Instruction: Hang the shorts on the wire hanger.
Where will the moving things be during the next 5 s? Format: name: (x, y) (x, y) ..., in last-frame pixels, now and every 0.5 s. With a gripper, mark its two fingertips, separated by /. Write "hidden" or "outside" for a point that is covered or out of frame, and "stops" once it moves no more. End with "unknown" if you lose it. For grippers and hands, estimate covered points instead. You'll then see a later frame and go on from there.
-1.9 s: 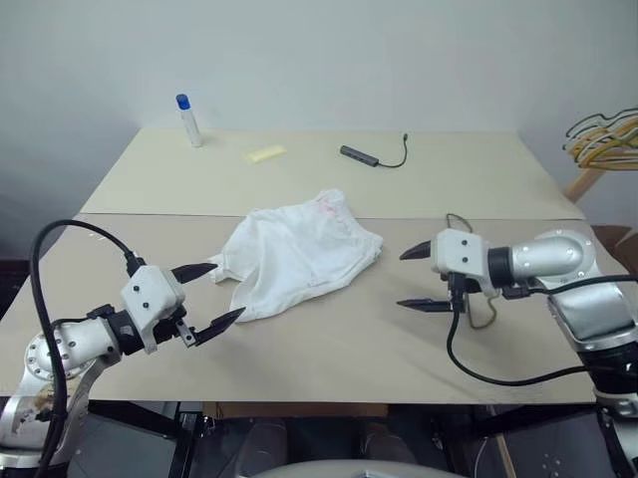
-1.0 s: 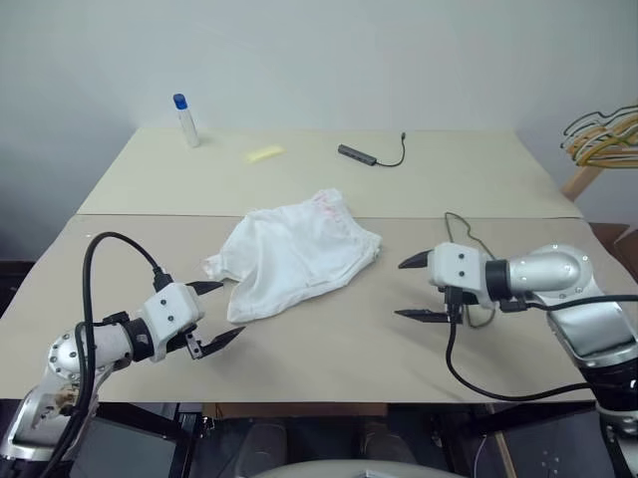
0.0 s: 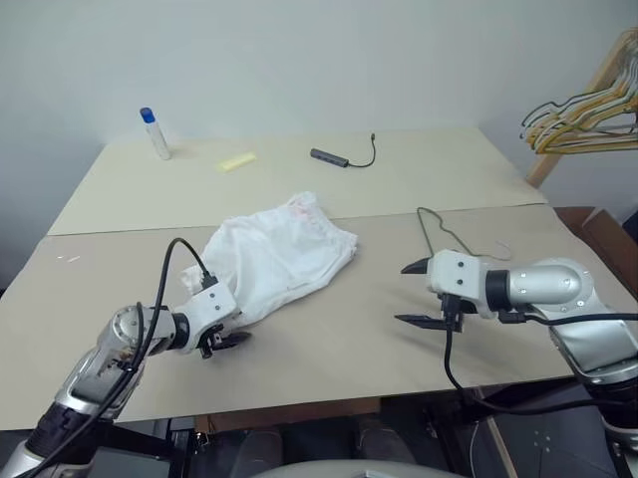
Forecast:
white shorts: (271, 259) (267, 259) (264, 259) (262, 261) (265, 242) (274, 193) (282, 144) (282, 91) (284, 220) (284, 298) (281, 310)
left gripper: (240, 313)/(252, 335) (226, 319)/(228, 323) (214, 322)/(218, 328) (209, 324)/(213, 330) (203, 280)/(208, 286) (194, 169)/(199, 175) (185, 59)/(190, 64) outside (193, 388)/(196, 394) (194, 406)/(194, 420) (197, 367)/(193, 413)
right gripper: (401, 272)/(394, 317) (395, 269)/(389, 314) (354, 244)/(359, 279) (339, 253)/(345, 270) (343, 228)/(347, 232) (367, 147)/(371, 152) (391, 67)/(395, 72) outside (375, 316)/(378, 321) (384, 331)/(389, 343) (405, 311)/(411, 344)

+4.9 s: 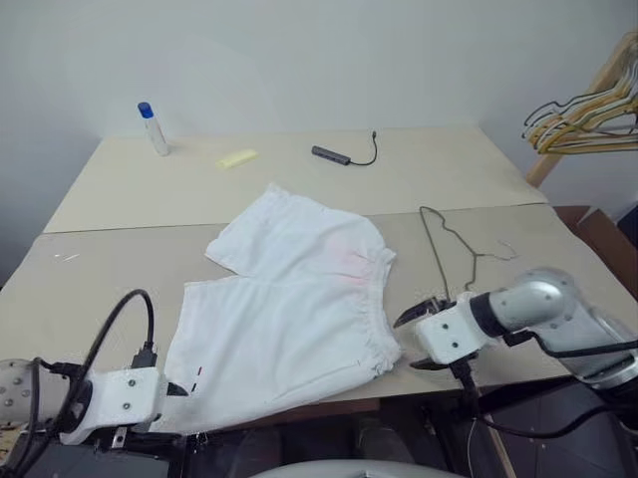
white shorts: (282, 309) (274, 314) (271, 314) stops
green wire hanger: (456, 259) (451, 257) (446, 255) (441, 254) (431, 215) (367, 171) (311, 169) (315, 176) (302, 174) (287, 169) (271, 164)
left gripper: (188, 393)/(179, 436) (232, 263)/(246, 323) (264, 248)/(280, 312) (265, 253)/(279, 315) (267, 236)/(289, 275) (285, 199)/(304, 208) (301, 166)/(305, 166) (299, 171)/(302, 172) (288, 169)/(291, 171) (266, 165)/(269, 168) (244, 161)/(248, 164)
right gripper: (393, 327)/(409, 364) (455, 249)/(420, 262) (446, 259)/(414, 274) (439, 265)/(425, 273) (429, 239)/(424, 244) (379, 219)/(377, 223) (339, 227)/(337, 231) (340, 231)/(338, 235) (360, 208)/(334, 253) (347, 232)/(330, 262) (334, 255)/(326, 271)

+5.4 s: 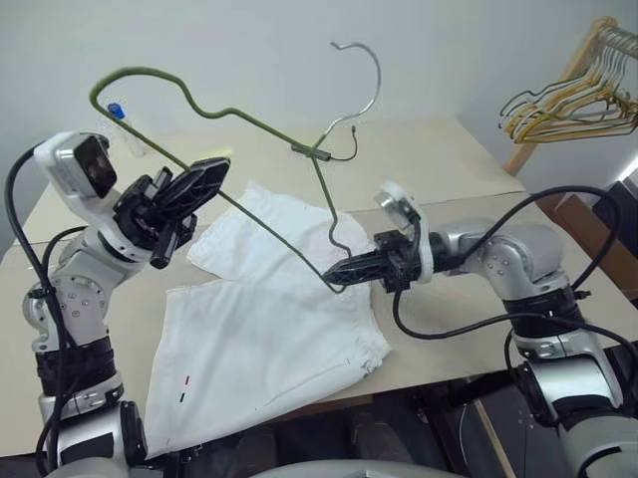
green wire hanger: (259, 159) (276, 164) (360, 181) (434, 287) (429, 298) (425, 309) (417, 303) (409, 295) (401, 281) (391, 266) (382, 252)
left gripper: (226, 158)/(230, 161) (241, 182)/(246, 197) (265, 244)/(280, 283) (286, 252)/(296, 297) (289, 257)/(297, 303) (292, 263)/(299, 309) (295, 265)/(301, 310) stops
right gripper: (324, 274)/(323, 279) (329, 271)/(328, 276) (382, 274)/(381, 278) (459, 358)/(459, 362) (458, 373)/(459, 377) (458, 388)/(459, 392) (451, 377)/(452, 381) (449, 364)/(450, 368) (445, 346)/(446, 350) (434, 326)/(435, 330) (417, 309)/(419, 313)

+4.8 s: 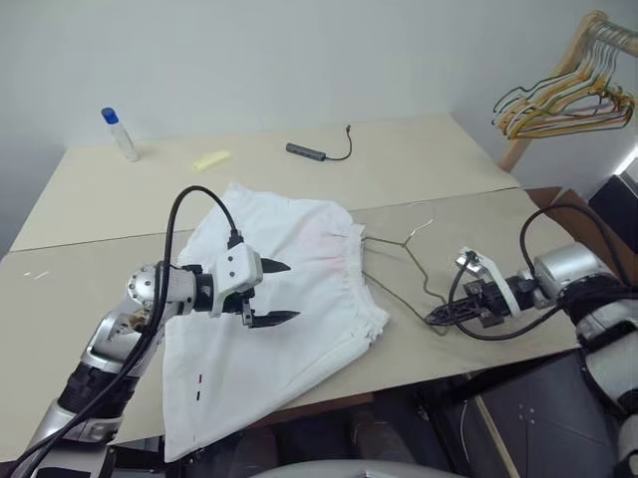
white shorts: (267, 309) (271, 303) (269, 302) (265, 300) (261, 301) (257, 309) (256, 314) (255, 315) (255, 309) stops
green wire hanger: (385, 260) (379, 240) (368, 233) (343, 220) (316, 212) (299, 226) (295, 230) (292, 233) (293, 205) (295, 189) (296, 189)
left gripper: (291, 268)/(301, 313) (292, 269)/(302, 314) (293, 269)/(302, 314) (256, 200)/(268, 251) (231, 157)/(240, 212) (248, 187)/(242, 238) (251, 209)/(254, 237) (240, 208)/(254, 230) (238, 187)/(255, 207) (237, 174)/(256, 193) (238, 173)/(257, 192)
right gripper: (424, 319)/(426, 323) (408, 295)/(409, 299) (399, 291)/(400, 295) (389, 273)/(389, 278) (378, 260)/(376, 265) (369, 266)/(366, 272) (367, 267)/(364, 273) (364, 257)/(361, 266) (424, 219)/(405, 237) (402, 250)/(382, 266) (351, 273)/(338, 281)

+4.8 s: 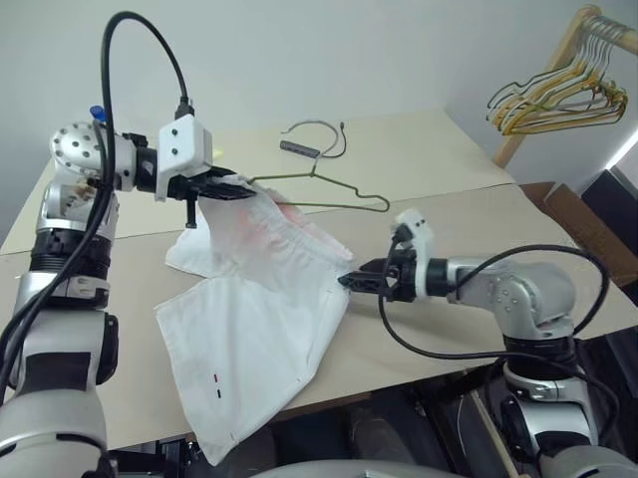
white shorts: (254, 307) (252, 307) (282, 294) (301, 288) (310, 287) (317, 272) (319, 261) (319, 261) (321, 268) (322, 272) (334, 261)
green wire hanger: (296, 190) (296, 188) (300, 192) (302, 197) (301, 205) (300, 199) (298, 192) (297, 192) (301, 200) (304, 203) (340, 184)
left gripper: (238, 174)/(257, 193) (238, 172)/(257, 191) (231, 182)/(254, 201) (229, 186)/(252, 206) (229, 193)/(249, 211) (232, 187)/(250, 205) (231, 180)/(249, 198) (229, 180)/(249, 198) (235, 186)/(254, 205) (241, 184)/(257, 210) (214, 128)/(235, 168)
right gripper: (357, 269)/(337, 280) (343, 279)/(340, 283) (379, 248)/(378, 252) (397, 232)/(397, 236) (405, 221)/(405, 225) (385, 195)/(382, 200) (372, 180)/(360, 201) (375, 180)/(357, 209) (369, 191)/(353, 217) (367, 199)/(351, 221) (392, 201)/(381, 214)

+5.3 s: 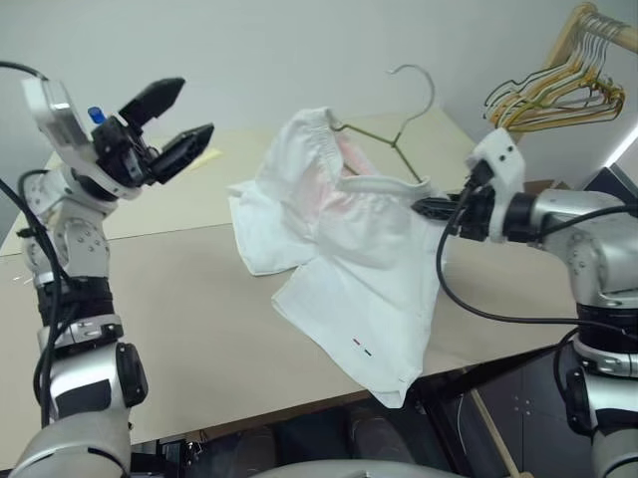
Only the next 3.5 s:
white shorts: (346, 251) (430, 248) (522, 245) (562, 248) (565, 251) (567, 253) (567, 254) (599, 278)
left gripper: (184, 80)/(213, 125) (215, 103)/(243, 154) (243, 120)/(268, 176) (254, 135)/(278, 194) (255, 138)/(279, 198) (256, 140)/(280, 201) (250, 141)/(276, 199) (204, 170)/(240, 211)
right gripper: (416, 202)/(411, 207) outside outside outside outside outside outside (469, 85)/(431, 105)

